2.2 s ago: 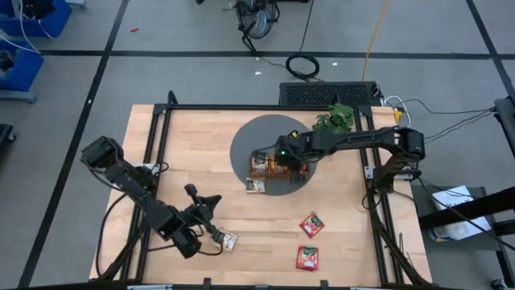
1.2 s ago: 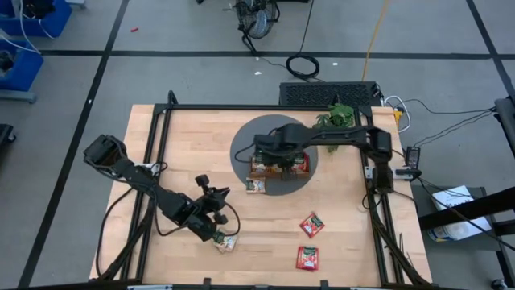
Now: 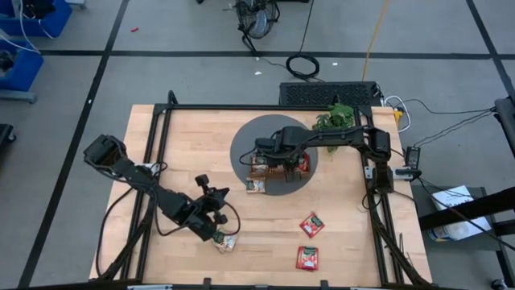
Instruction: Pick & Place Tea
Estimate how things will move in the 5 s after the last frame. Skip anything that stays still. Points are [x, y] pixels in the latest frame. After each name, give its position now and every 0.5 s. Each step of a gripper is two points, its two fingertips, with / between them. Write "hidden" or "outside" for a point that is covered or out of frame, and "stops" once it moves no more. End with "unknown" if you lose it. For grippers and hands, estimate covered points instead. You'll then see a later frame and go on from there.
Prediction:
robot's right gripper: [293, 162]/[293, 162] [291, 164]/[291, 164] [286, 164]/[286, 162] [280, 161]/[279, 154] [274, 163]/[274, 157] [276, 158]/[276, 156] [280, 162]/[279, 159] stops

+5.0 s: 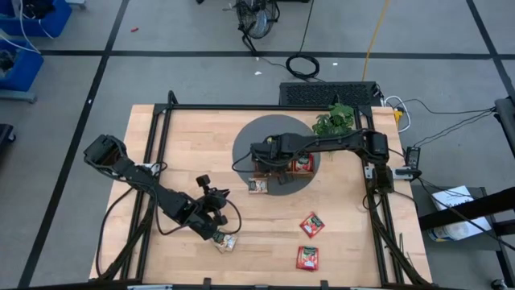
robot's left gripper: [230, 189]/[230, 191] [229, 191]/[230, 193] [229, 200]/[229, 201] [225, 230]/[225, 232] [218, 247]/[218, 255] [215, 236]/[214, 247] [219, 232]/[218, 243] [219, 235]/[218, 239] [219, 235]/[219, 236] [217, 228]/[218, 229] [216, 222]/[222, 231]
robot's right gripper: [277, 162]/[277, 161] [277, 162]/[276, 154] [270, 196]/[270, 195] [277, 215]/[277, 215] [259, 226]/[259, 226] [240, 230]/[240, 230] [241, 232]/[241, 232] [241, 232]/[241, 232] [241, 233]/[241, 233] [242, 241]/[242, 241] [246, 251]/[246, 251]

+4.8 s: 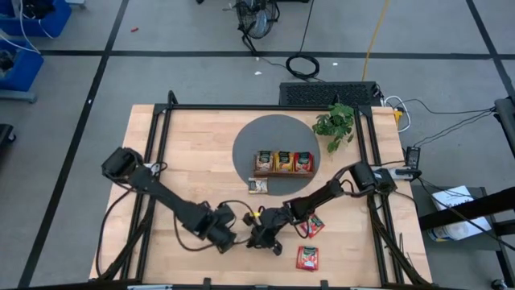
white tea packet: hidden [228, 239] [229, 239] [230, 239] [230, 238] [229, 238] [229, 237] [228, 237] [229, 237] [231, 231] [236, 224]
robot's left gripper: [218, 225]/[221, 230] [217, 226]/[224, 238] [221, 232]/[228, 241] [227, 232]/[232, 239] [231, 233]/[234, 239] [232, 233]/[232, 234] [225, 229]/[228, 235] [228, 235]/[230, 240] [228, 235]/[229, 235] [224, 231]/[224, 231] [232, 220]/[232, 220]
robot's right gripper: [245, 247]/[245, 247] [244, 251]/[244, 251] [243, 249]/[243, 249] [241, 247]/[241, 247] [239, 240]/[239, 240] [238, 237]/[238, 237] [238, 236]/[238, 236] [237, 234]/[237, 234] [238, 236]/[238, 236] [242, 234]/[242, 234] [259, 215]/[258, 214]

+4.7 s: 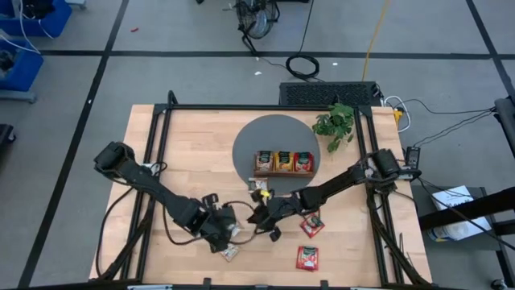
white tea packet: [233, 228] [239, 222] [246, 216] [255, 209] [259, 205] [261, 206] [264, 207] [267, 207] [270, 208] [269, 197] [265, 177]
robot's left gripper: [226, 223]/[226, 223] [234, 218]/[234, 218] [241, 210]/[241, 210] [249, 203]/[249, 203] [253, 202]/[253, 202] [250, 203]/[250, 207] [248, 203]/[250, 221] [260, 203]/[261, 215] [260, 207]/[260, 212] [260, 203]/[260, 203] [253, 184]/[253, 184]
robot's right gripper: [246, 221]/[246, 220] [262, 208]/[261, 204] [262, 206]/[260, 196] [258, 209]/[256, 200] [257, 205]/[257, 200] [259, 204]/[259, 204] [264, 209]/[264, 209] [265, 207]/[265, 207] [265, 209]/[265, 209] [267, 208]/[266, 206] [270, 211]/[270, 200]

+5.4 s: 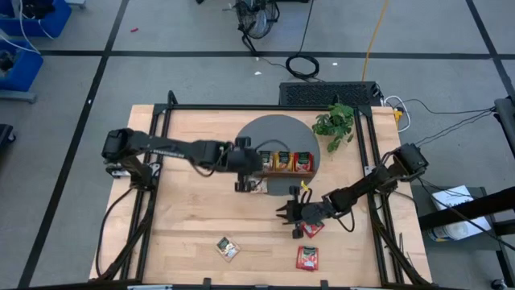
white tea packet: [257, 185] [257, 185] [257, 185] [257, 185] [257, 185] [257, 185] [257, 185] [258, 187] [259, 197] [252, 220] [251, 222]
robot's left gripper: [256, 165]/[256, 165] [258, 162]/[258, 163] [259, 161]/[259, 161] [260, 159]/[260, 165] [262, 156]/[262, 166] [266, 217]/[265, 219] [259, 193]/[259, 193] [256, 186]/[256, 187] [250, 207]/[250, 208] [249, 228]/[248, 229] [268, 232]/[267, 232]
robot's right gripper: [275, 214]/[275, 211] [279, 211]/[279, 211] [288, 206]/[288, 206] [294, 204]/[294, 204] [294, 204]/[294, 204] [296, 204]/[296, 204] [296, 204]/[296, 204] [296, 204]/[296, 204] [296, 204]/[296, 204] [296, 204]/[296, 204] [308, 215]/[308, 215]

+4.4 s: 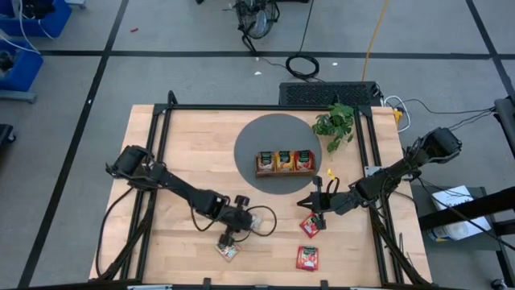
red tea packet: [312, 225] [312, 225] [312, 225] [307, 223] [299, 220] [298, 220] [298, 221] [295, 222] [293, 223] stops
robot's left gripper: [245, 226]/[245, 227] [265, 229]/[265, 230] [284, 234]/[283, 235] [283, 232]/[283, 233] [287, 231]/[287, 232] [290, 214]/[290, 215] [292, 209]/[293, 215] [287, 209]/[288, 219] stops
robot's right gripper: [296, 204]/[296, 204] [302, 213]/[302, 213] [321, 239]/[321, 239] [316, 233]/[316, 233] [304, 221]/[304, 221] [304, 228]/[304, 228] [300, 223]/[300, 223] [300, 221]/[300, 221] [293, 227]/[293, 227] [292, 232]/[292, 232] [297, 231]/[297, 231]

